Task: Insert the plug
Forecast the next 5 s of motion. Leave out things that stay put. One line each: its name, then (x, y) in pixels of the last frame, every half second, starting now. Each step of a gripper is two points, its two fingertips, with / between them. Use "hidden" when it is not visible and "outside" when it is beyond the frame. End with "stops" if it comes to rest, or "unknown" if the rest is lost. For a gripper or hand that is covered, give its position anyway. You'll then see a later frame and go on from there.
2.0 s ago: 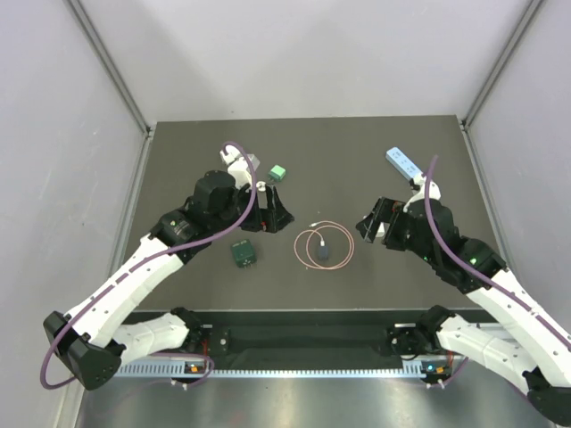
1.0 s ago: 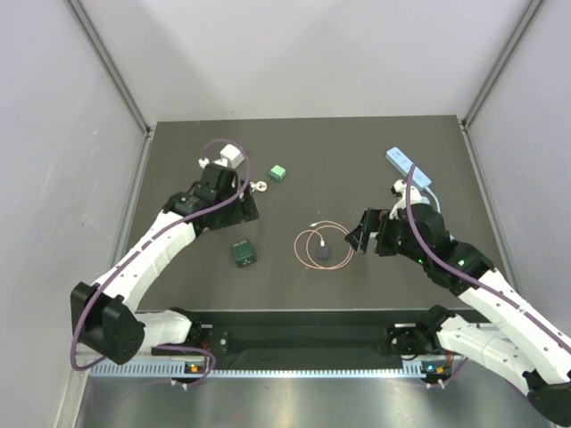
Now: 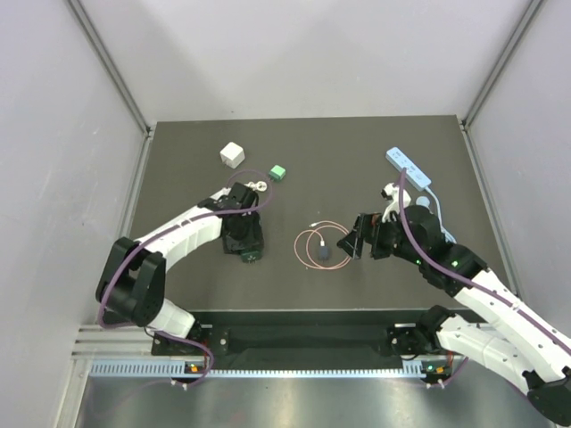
dark green cube adapter: (250, 251) (292, 240) (302, 261) (304, 269) (304, 270) (304, 272) (307, 267) (317, 258) (323, 259) (325, 258) (312, 234)
white power strip with coloured sockets: (191, 225) (191, 225) (191, 225) (191, 225) (191, 225) (191, 225) (191, 225) (191, 225) (191, 225) (191, 225) (209, 244)
robot's left gripper: (241, 253)/(260, 249) (284, 236)/(295, 244) (298, 258)/(294, 274) (302, 262)/(296, 278) (302, 264)/(297, 280) (302, 265)/(297, 281) (305, 241)/(308, 263) (269, 208)/(291, 212) (154, 201)/(172, 187) (152, 219)/(158, 216) (193, 235)/(197, 232)
robot's right gripper: (339, 242)/(365, 238) (326, 245)/(345, 229) (326, 275)/(328, 251) (309, 276)/(311, 254) (303, 281)/(304, 262) (302, 279)/(303, 265) (305, 272)/(311, 258) (317, 259)/(328, 248) (322, 261)/(334, 251) (323, 261)/(334, 250) (309, 236)/(323, 226)

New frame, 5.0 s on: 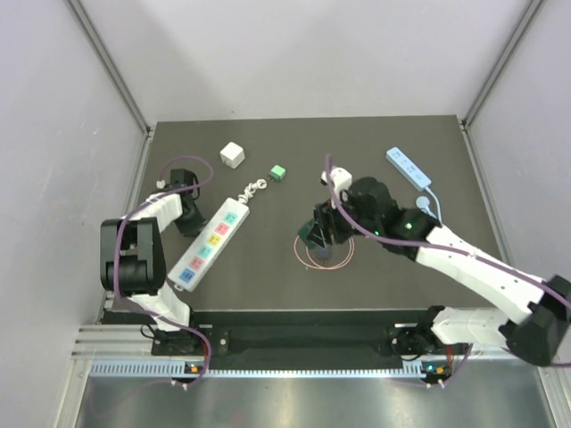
dark green cube adapter: (312, 234) (280, 207) (266, 205) (252, 211) (248, 218) (247, 220) (245, 218) (244, 215) (244, 216) (244, 216) hidden
white power strip with coloured sockets: (209, 244) (212, 247) (220, 249) stops
robot's left gripper: (193, 235)/(197, 232) (212, 218)/(217, 215) (218, 216)/(233, 204) (172, 233)/(183, 206) (167, 236)/(179, 209) (167, 237)/(179, 210) (166, 237)/(178, 210) (165, 237)/(177, 210) stops
robot's right gripper: (309, 235)/(323, 226) (273, 211)/(285, 198) (255, 206)/(266, 191) (247, 218)/(257, 204) (242, 226)/(252, 213) (240, 228)/(250, 215) (238, 225)/(249, 212) stops

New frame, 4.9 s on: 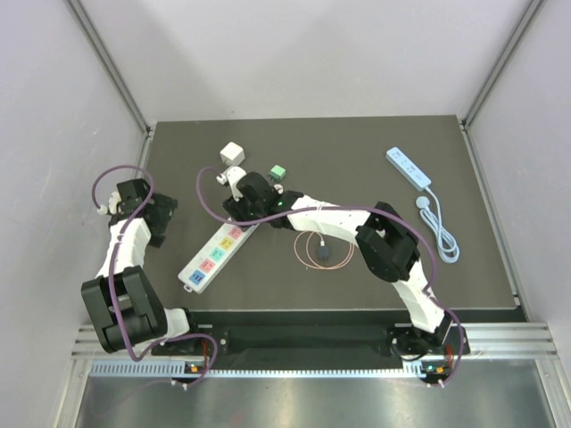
robot's left gripper: (163, 236)/(173, 209) (162, 236)/(172, 209) (162, 236)/(172, 209) (159, 234)/(169, 207) (156, 234)/(166, 206) (151, 227)/(161, 200) (150, 227)/(160, 200) (151, 230)/(161, 203) (158, 210)/(171, 185) (174, 180)/(194, 161) (230, 167)/(252, 162)
robot's right gripper: (237, 222)/(249, 210) (235, 223)/(248, 212) (234, 224)/(247, 213) (233, 226)/(247, 215) (230, 225)/(244, 215) (230, 226)/(244, 215) (229, 225)/(243, 215) (230, 228)/(244, 218) (234, 227)/(248, 217) (252, 226)/(276, 206) (314, 222)/(341, 209)

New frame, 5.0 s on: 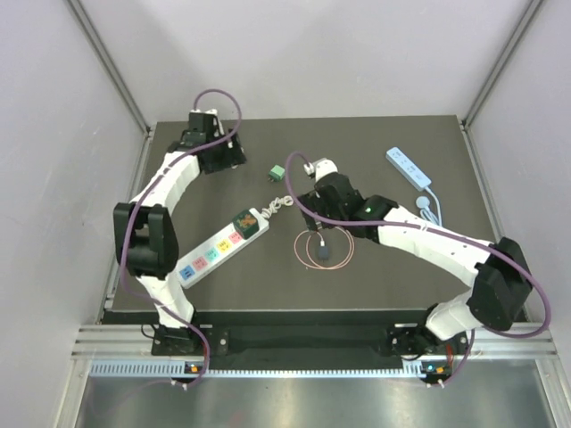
small light green plug: (277, 173) (277, 173) (281, 173) (290, 174) (306, 166) (310, 159) (310, 160) (310, 158) (319, 160) (330, 178) (329, 195)
robot's left gripper: (223, 168)/(245, 161) (259, 166)/(280, 169) (265, 171)/(283, 175) (277, 174)/(288, 173) (310, 164)/(315, 155) (309, 162)/(312, 152) (310, 165)/(312, 155) (311, 164)/(314, 153) (317, 177)/(324, 164) (319, 172)/(330, 174) (323, 193)/(324, 202)
robot's right gripper: (309, 219)/(336, 206) (330, 211)/(358, 201) (329, 211)/(357, 201) (327, 215)/(354, 206) (315, 187)/(336, 181) (303, 184)/(322, 177) (297, 175)/(317, 169) (309, 167)/(312, 167) (318, 171)/(322, 170) (330, 187)/(334, 185) (331, 205)/(333, 203)

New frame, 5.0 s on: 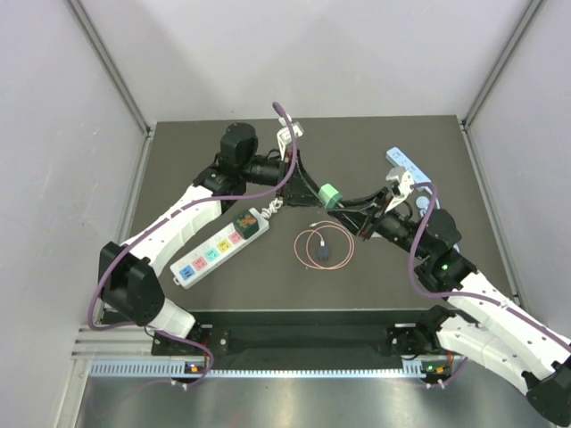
small light green plug: (329, 196) (324, 202) (321, 202) (319, 200) (246, 192) (225, 221) (218, 237) stops
robot's left gripper: (324, 194)/(324, 203) (326, 194)/(324, 201) (325, 196)/(323, 200) (320, 193)/(322, 194) (242, 185)/(250, 187) (217, 211)/(223, 216) (217, 239)/(221, 244) (216, 230)/(221, 236) (217, 233)/(222, 239) stops
robot's right gripper: (331, 206)/(333, 203) (325, 213)/(327, 210) (324, 212)/(325, 209) (329, 217)/(341, 200) (336, 218)/(351, 202) (334, 227)/(347, 208) (333, 230)/(345, 211) stops

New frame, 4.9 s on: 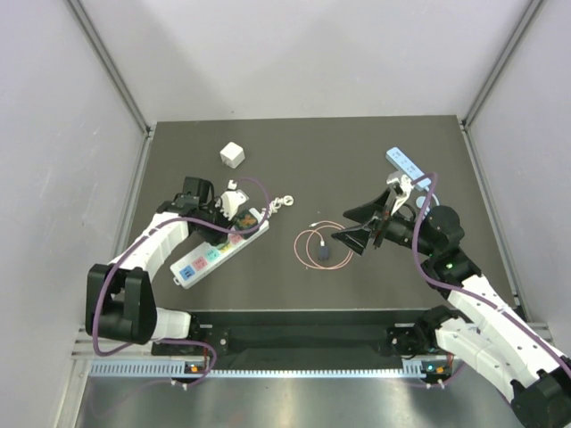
white cube adapter: (232, 155) (232, 155) (232, 155) (232, 155) (232, 155) (232, 155) (232, 155) (238, 155) (268, 161) (304, 174) (321, 197)
robot's left gripper: (220, 236)/(225, 241) (220, 235)/(226, 240) (214, 219)/(229, 233) (215, 176)/(243, 188) (218, 158)/(247, 157) (215, 147)/(240, 149) (216, 162)/(239, 166) (223, 161)/(239, 164) (255, 167)/(268, 171) (308, 177)/(305, 189) (324, 205)/(317, 215)
robot's right gripper: (332, 231)/(344, 213) (332, 232)/(344, 213) (329, 231)/(343, 216) (347, 213)/(375, 215) (367, 210)/(398, 216) (349, 205)/(378, 206) (336, 199)/(361, 197) (334, 197)/(359, 195) (335, 197)/(359, 195) (332, 187)/(349, 169) (333, 220)/(335, 180)

